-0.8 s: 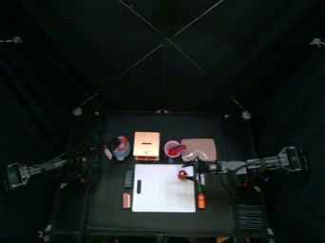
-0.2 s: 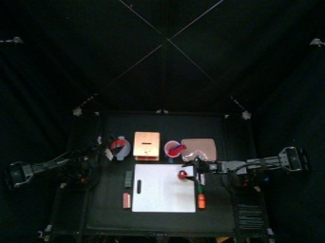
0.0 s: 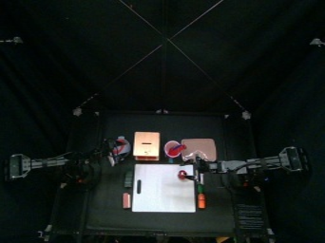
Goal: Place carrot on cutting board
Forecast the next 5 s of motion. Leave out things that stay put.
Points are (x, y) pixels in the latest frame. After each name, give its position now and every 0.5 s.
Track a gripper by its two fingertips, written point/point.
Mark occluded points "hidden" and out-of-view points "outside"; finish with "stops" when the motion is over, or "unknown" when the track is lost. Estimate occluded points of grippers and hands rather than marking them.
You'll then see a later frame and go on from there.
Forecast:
robot's left gripper: (124, 143)/(128, 153) (131, 155)/(132, 167) (132, 156)/(133, 168) (132, 156)/(133, 168) (133, 156)/(133, 168) (133, 156)/(133, 168) (134, 156)/(134, 169) (134, 154)/(135, 166) stops
robot's right gripper: (183, 178)/(182, 166) (181, 173)/(181, 161) (180, 173)/(180, 160) (180, 172)/(179, 160) (179, 168)/(179, 156) (179, 170)/(179, 159) (195, 196)/(197, 188) (199, 202)/(206, 197) (196, 200)/(206, 196) (196, 201)/(205, 197) (193, 201)/(201, 198)

